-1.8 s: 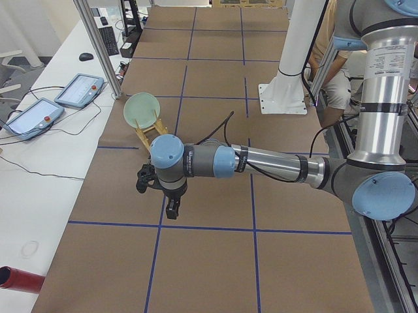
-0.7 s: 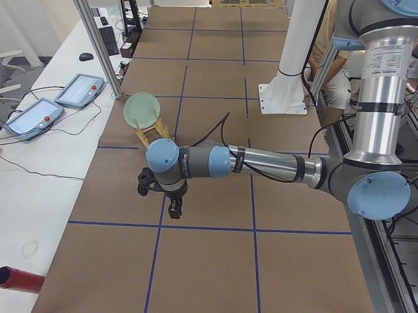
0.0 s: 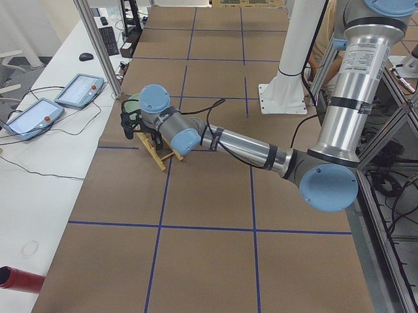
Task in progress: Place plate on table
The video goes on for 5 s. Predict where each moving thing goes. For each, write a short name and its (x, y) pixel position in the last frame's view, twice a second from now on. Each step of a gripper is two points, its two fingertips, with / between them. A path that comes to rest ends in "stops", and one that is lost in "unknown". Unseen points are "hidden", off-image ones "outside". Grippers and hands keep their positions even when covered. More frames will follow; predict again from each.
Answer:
pale green plate: (142, 110) (142, 110) (142, 110) (142, 110) (142, 110) (141, 108) (137, 104) (143, 87) (178, 89) (205, 104) (218, 114)
black robot gripper: (158, 149)/(159, 146) (152, 123)/(153, 120) (147, 112)/(149, 108) (144, 108)/(146, 105) (142, 104)/(143, 101) (139, 100)/(141, 97) (137, 94)/(138, 92) (143, 76)/(144, 74) (177, 77)/(178, 75) (197, 94)/(198, 92) (209, 105)/(209, 103)

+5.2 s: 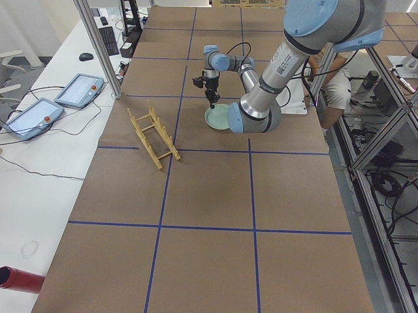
black robot gripper: (212, 108)/(213, 106) (202, 111)/(202, 108) (179, 113)/(179, 110) (155, 115)/(155, 113) (156, 168)/(157, 165) (168, 209)/(169, 206) (192, 227)/(192, 224) (196, 230)/(197, 228) (201, 234)/(202, 231) stops

